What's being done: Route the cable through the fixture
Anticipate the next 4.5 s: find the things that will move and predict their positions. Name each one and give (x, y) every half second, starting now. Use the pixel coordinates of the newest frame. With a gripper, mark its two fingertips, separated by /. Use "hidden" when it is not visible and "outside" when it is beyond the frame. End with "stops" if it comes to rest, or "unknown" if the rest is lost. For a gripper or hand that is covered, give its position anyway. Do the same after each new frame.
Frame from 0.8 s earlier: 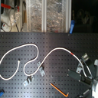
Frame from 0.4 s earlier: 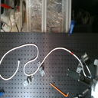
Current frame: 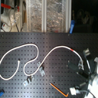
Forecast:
white cable with red band: (38, 59) (38, 58) (37, 57) (37, 57) (37, 57) (37, 57) stops
robot gripper: (83, 73)/(85, 71) (81, 68)/(83, 66) (78, 64)/(80, 63) (76, 62)/(78, 61) (75, 62)/(77, 61) (74, 63)/(77, 61) (73, 62)/(75, 61) (72, 62)/(75, 61) (72, 61)/(74, 60) (71, 61)/(73, 60)

